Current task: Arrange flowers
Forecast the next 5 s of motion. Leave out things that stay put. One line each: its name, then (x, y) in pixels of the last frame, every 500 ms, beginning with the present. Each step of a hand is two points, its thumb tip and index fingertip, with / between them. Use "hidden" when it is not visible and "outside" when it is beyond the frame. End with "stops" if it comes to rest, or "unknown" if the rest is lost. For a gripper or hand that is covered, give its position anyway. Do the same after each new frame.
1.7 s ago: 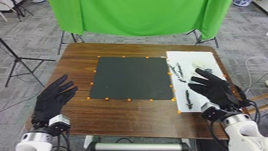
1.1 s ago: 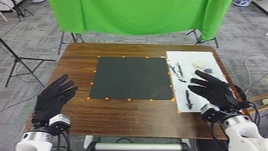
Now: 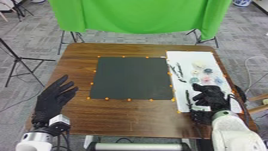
right hand: (193, 86)/(193, 99) (191, 89)/(196, 100) (188, 92)/(198, 102) (185, 99)/(193, 106) (183, 102)/(190, 109) (182, 103)/(188, 108) (181, 102)/(187, 107) (181, 101)/(186, 106) (183, 100)/(187, 105) (184, 98)/(187, 104) (185, 95)/(188, 102)

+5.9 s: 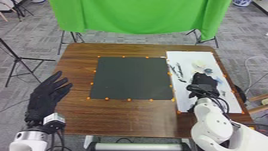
left hand: (61, 72)/(67, 79) (53, 78)/(59, 86) (48, 78)/(54, 86) (48, 69)/(54, 77) (51, 66)/(58, 74) (54, 64)/(61, 73) (58, 63)/(63, 71) (58, 65)/(64, 73) (54, 71)/(60, 79) (52, 76)/(58, 84) (53, 76)/(59, 84)
right hand: (188, 89)/(190, 96) (159, 77)/(162, 86) (129, 73)/(134, 80) (99, 78)/(106, 83) (105, 81)/(110, 86) (107, 83)/(112, 88) (108, 85)/(113, 89) (108, 83)/(116, 87) (108, 76)/(121, 80) (118, 72)/(135, 76) (168, 82)/(179, 87)

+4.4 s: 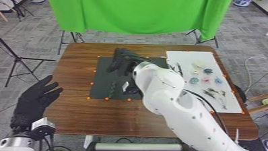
branched green sprig with buds: (216, 96) (216, 96) (216, 96) (216, 96) (216, 96) (218, 95) (216, 90) (193, 71) (149, 69) (132, 81) (126, 85)
left hand: (52, 76)/(58, 84) (53, 76)/(59, 84) (54, 76)/(60, 84) (55, 76)/(61, 84) (54, 75)/(60, 83) (54, 75)/(60, 82) (54, 76)/(60, 83) (52, 76)/(58, 84) (53, 74)/(59, 82) (54, 71)/(60, 79) (57, 68)/(63, 76)
right hand: (108, 70)/(126, 74) (158, 80)/(170, 85) (207, 90)/(215, 96) (217, 98)/(223, 103) (215, 101)/(220, 105) (217, 100)/(221, 104) (216, 96)/(219, 99) (194, 77)/(196, 81) (151, 73)/(153, 77) (135, 82)/(137, 86) (128, 87)/(131, 91)

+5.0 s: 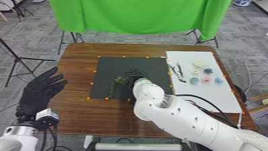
left hand: (57, 68)/(63, 76) (57, 68)/(63, 76) (57, 69)/(63, 77) (57, 72)/(62, 80) (58, 73)/(64, 81) (59, 73)/(65, 80) (60, 72)/(66, 79) stops
right hand: (128, 87)/(131, 91) (127, 90)/(131, 94) (125, 89)/(131, 94) (137, 72)/(144, 80) (162, 68)/(167, 74) (176, 71)/(180, 76) (173, 74)/(179, 77) (175, 75)/(180, 78) (177, 75)/(181, 79) (178, 75)/(182, 78) (177, 73)/(182, 77)

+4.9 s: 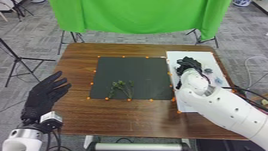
dark forked sprig: (181, 74) (181, 74) (181, 74) (181, 74) hidden hidden hidden hidden hidden hidden (151, 86)
right hand: (178, 73)/(182, 77) (177, 74)/(182, 78) (177, 75)/(182, 78) (176, 76)/(182, 79) (177, 76)/(182, 79) (177, 76)/(181, 79) (176, 75)/(180, 78) (177, 70)/(180, 74) (178, 65)/(180, 70) (166, 58)/(168, 64) (154, 77)/(157, 82)

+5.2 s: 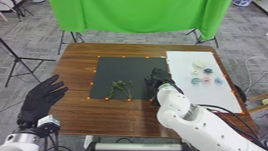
right hand: (149, 84)/(152, 89) (149, 88)/(153, 93) (149, 86)/(152, 92) (147, 87)/(153, 92) (153, 77)/(160, 83) (176, 74)/(182, 80) (191, 78)/(196, 83) (192, 80)/(197, 85) (190, 81)/(194, 86) (187, 83)/(192, 87) (182, 78)/(184, 83)

